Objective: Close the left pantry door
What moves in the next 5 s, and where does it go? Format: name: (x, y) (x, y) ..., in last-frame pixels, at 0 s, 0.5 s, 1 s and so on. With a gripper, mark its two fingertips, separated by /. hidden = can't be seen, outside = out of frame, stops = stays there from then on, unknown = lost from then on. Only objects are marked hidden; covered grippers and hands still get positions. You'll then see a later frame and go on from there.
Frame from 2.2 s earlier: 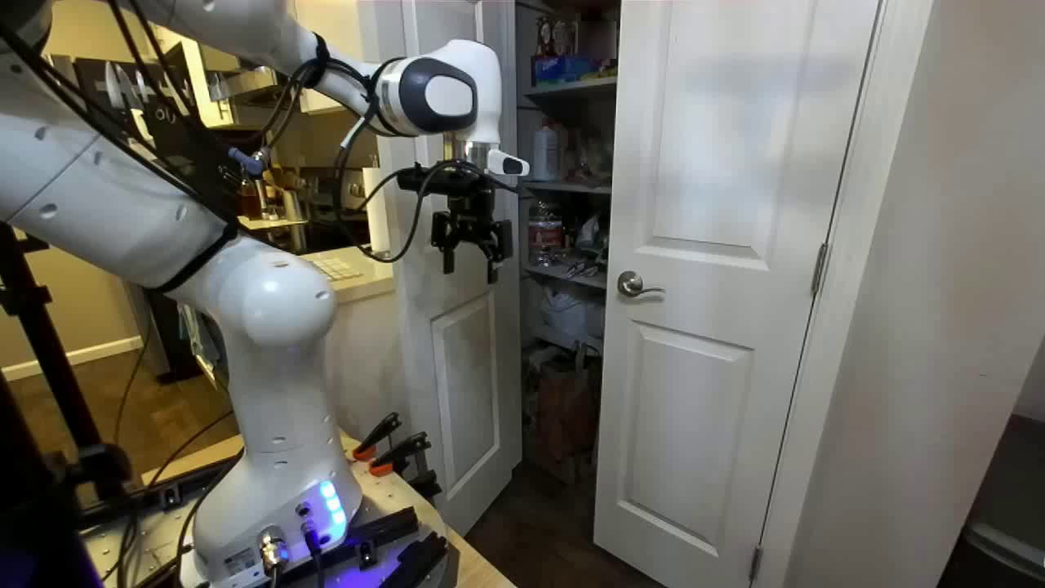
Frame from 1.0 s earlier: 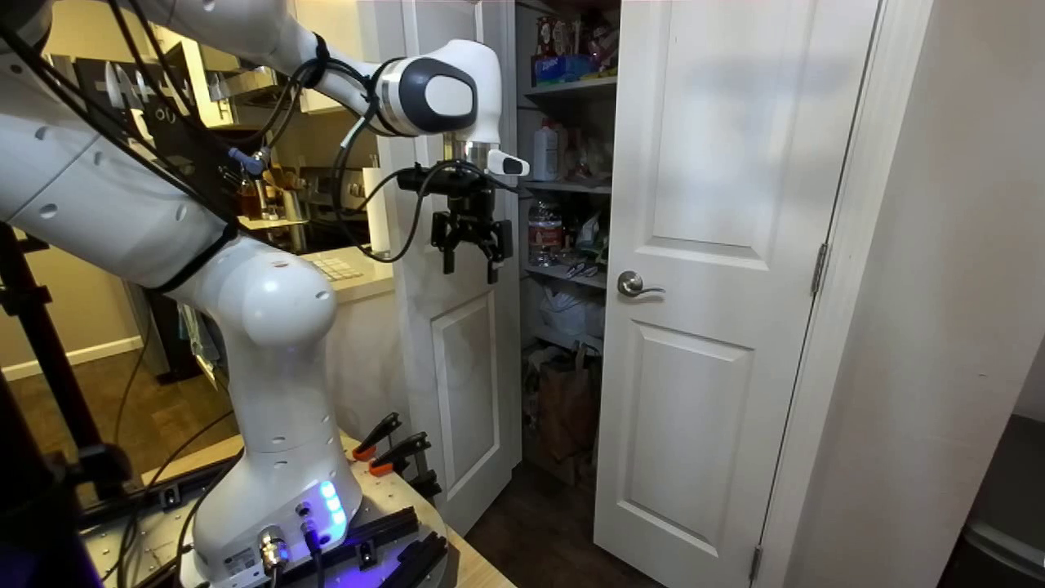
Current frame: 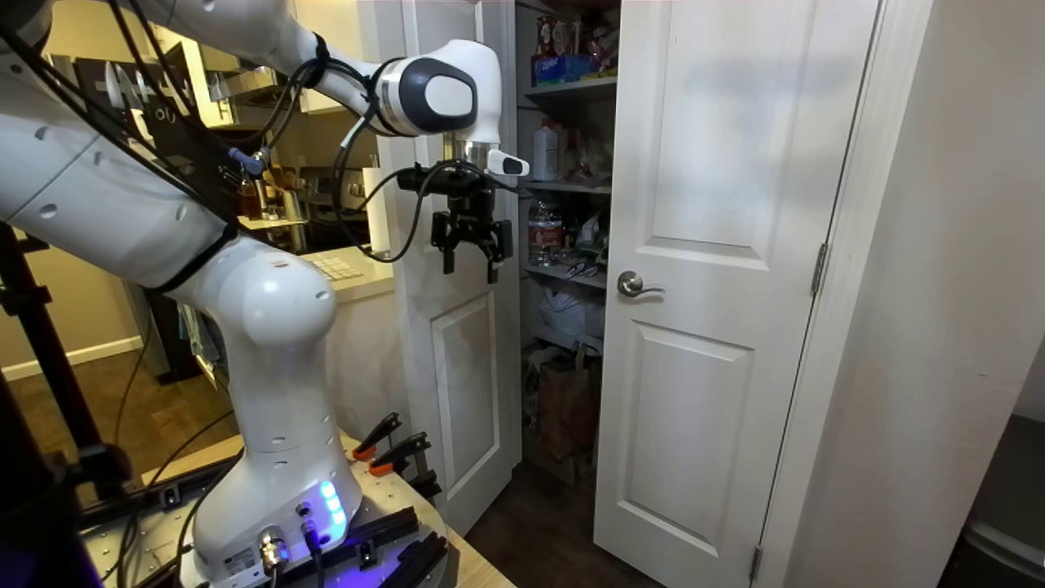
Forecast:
white panelled pantry door: (456, 245) (456, 245) (456, 245) (456, 245) (456, 245) (456, 245) (456, 245) (456, 245) (458, 245) (473, 249) (489, 254)
gripper: (491, 283)/(451, 275) (490, 281)/(450, 273) (468, 292)/(429, 286) (441, 302)/(402, 298) (425, 293)/(387, 286) (417, 272)/(380, 264) (409, 247)/(372, 240) (415, 227)/(378, 223) (427, 223)/(391, 224) (456, 223)/(421, 226) (491, 217)/(460, 227)

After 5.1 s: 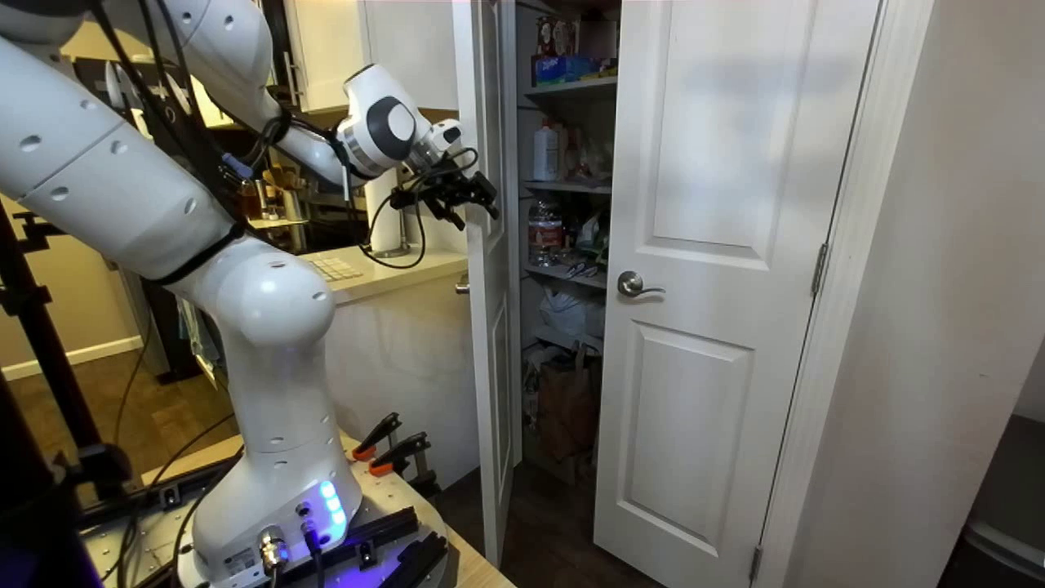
white panelled pantry door: (491, 255) (497, 258) (501, 261) (501, 261) (505, 261) (517, 261) (523, 261) (529, 260) stops
gripper: (495, 218)/(464, 228) (504, 231)/(478, 244) (477, 248)/(446, 249) (477, 227)/(443, 230) (492, 217)/(458, 224) (516, 217)/(482, 226) (527, 200)/(496, 214) (539, 189)/(510, 207) (523, 188)/(498, 208) (515, 195)/(491, 213) (515, 195)/(492, 214)

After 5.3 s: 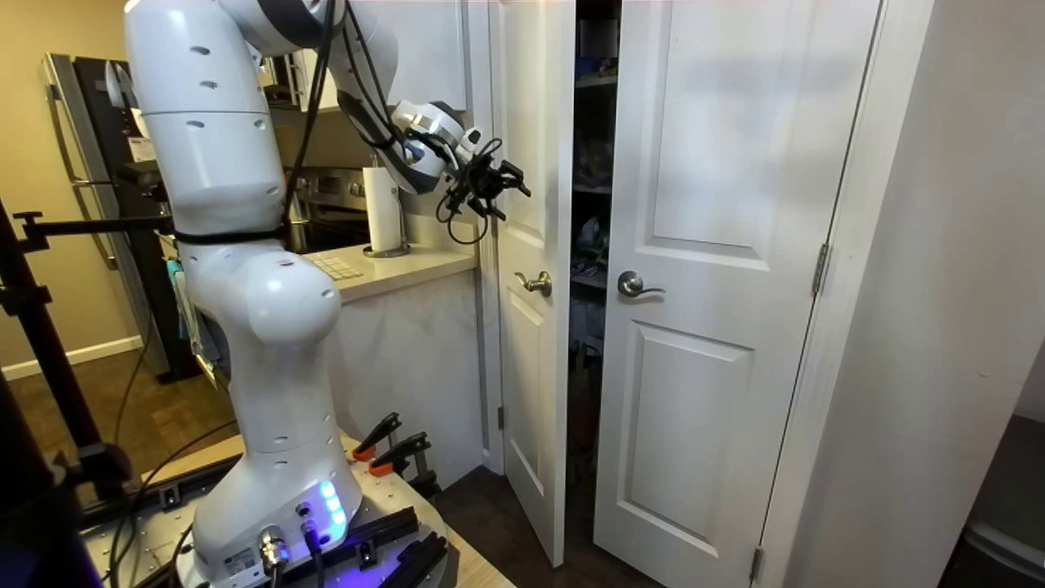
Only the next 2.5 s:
white panelled pantry door: (534, 260) (540, 257) (546, 255) (552, 253) stops
gripper: (529, 195)/(506, 217) (547, 189)/(526, 215) (568, 177)/(549, 205) (585, 175)/(567, 203) stops

